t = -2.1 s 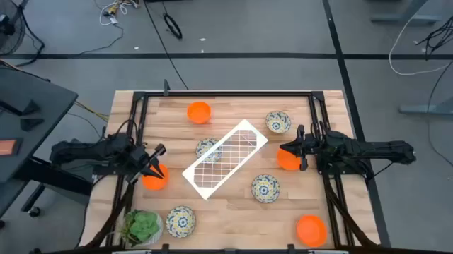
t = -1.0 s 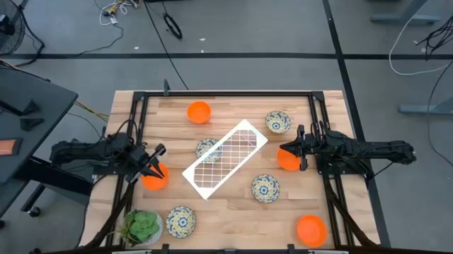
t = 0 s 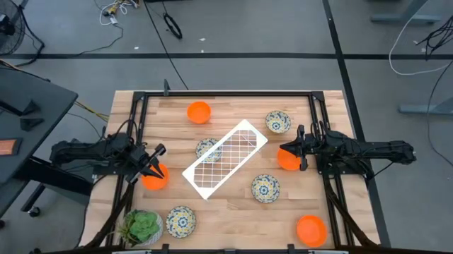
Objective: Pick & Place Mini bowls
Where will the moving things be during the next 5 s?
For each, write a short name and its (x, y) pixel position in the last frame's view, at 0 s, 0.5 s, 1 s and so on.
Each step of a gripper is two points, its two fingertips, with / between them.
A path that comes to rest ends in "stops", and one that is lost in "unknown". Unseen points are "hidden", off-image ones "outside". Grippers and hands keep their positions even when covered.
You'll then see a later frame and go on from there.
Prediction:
robot's right gripper: (280, 147)/(280, 146) (280, 147)/(280, 146) (280, 147)/(280, 146) (288, 137)/(288, 136) (299, 119)/(299, 119) (295, 115)/(295, 114) (289, 107)/(290, 107) (287, 109)/(288, 109) (286, 113)/(287, 113) (287, 117)/(287, 116) (288, 126)/(287, 124)

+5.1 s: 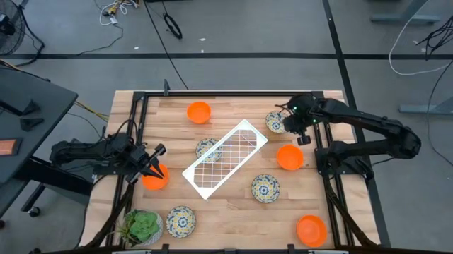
blue and yellow patterned bowl: (278, 122) (278, 122) (277, 122) (277, 122) (278, 121) (277, 114) (276, 106) (265, 112) (254, 128) (248, 137) (244, 138)
robot's right gripper: (287, 129)/(287, 126) (282, 137)/(280, 129) (278, 135)/(277, 129) (277, 135)/(276, 131) (278, 131)/(278, 131) (285, 126)/(285, 126) (284, 116)/(284, 116) (275, 122)/(275, 122) (265, 139)/(265, 139) (261, 146)/(261, 146) (257, 146)/(257, 146)

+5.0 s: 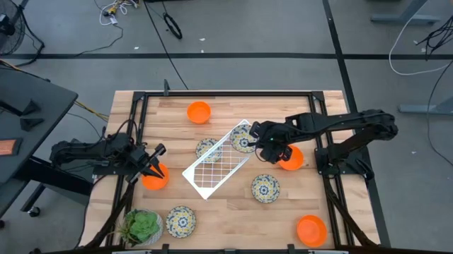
orange bowl: (290, 157) (290, 157) (290, 157) (290, 157) (290, 157) (289, 157) (288, 158) (289, 157) (288, 158) (287, 156) (276, 158)
robot's right gripper: (257, 146)/(257, 146) (258, 147)/(256, 145) (259, 146)/(256, 143) (276, 139)/(273, 133) (289, 154)/(286, 148) (294, 169)/(292, 163) (290, 175)/(289, 169) (291, 175)/(291, 169) (290, 171)/(290, 170) stops

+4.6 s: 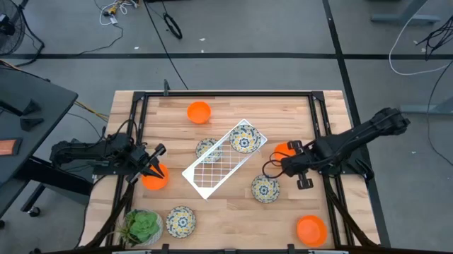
orange bowl: (287, 155) (274, 159) (250, 175) (230, 173) (215, 169) (212, 167) stops
robot's right gripper: (290, 169)/(290, 169) (284, 173)/(284, 173) (265, 185)/(265, 185) (242, 186)/(242, 186) (226, 178)/(226, 178) (223, 177)/(223, 177) (223, 177)/(221, 175) (231, 176)/(227, 171) (247, 187)/(242, 181) (269, 194)/(264, 189) (277, 207)/(273, 201)

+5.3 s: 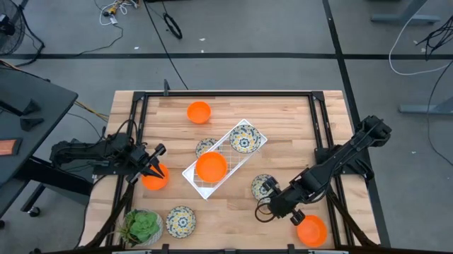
blue and yellow patterned bowl: (265, 188) (265, 188) (265, 188) (265, 188) (266, 188) (267, 184) (265, 180) (261, 172) (251, 147) (246, 133) (245, 136)
robot's right gripper: (274, 211)/(269, 206) (274, 203)/(270, 198) (276, 200)/(272, 195) (277, 197)/(274, 192) (278, 195)/(275, 192) (276, 193)/(276, 193) (276, 189)/(276, 189) (274, 182)/(274, 182) (263, 155)/(263, 155) (258, 145)/(258, 145) (256, 146)/(256, 146)

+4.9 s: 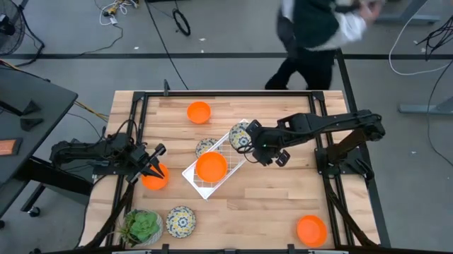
robot's right gripper: (256, 146)/(256, 146) (256, 147)/(256, 147) (256, 148)/(254, 146) (257, 148)/(253, 143) (260, 151)/(256, 145) (269, 166)/(265, 159) (282, 190)/(278, 184) (291, 202)/(288, 195) (295, 215)/(290, 208) (303, 226)/(297, 220) (302, 223)/(297, 217)

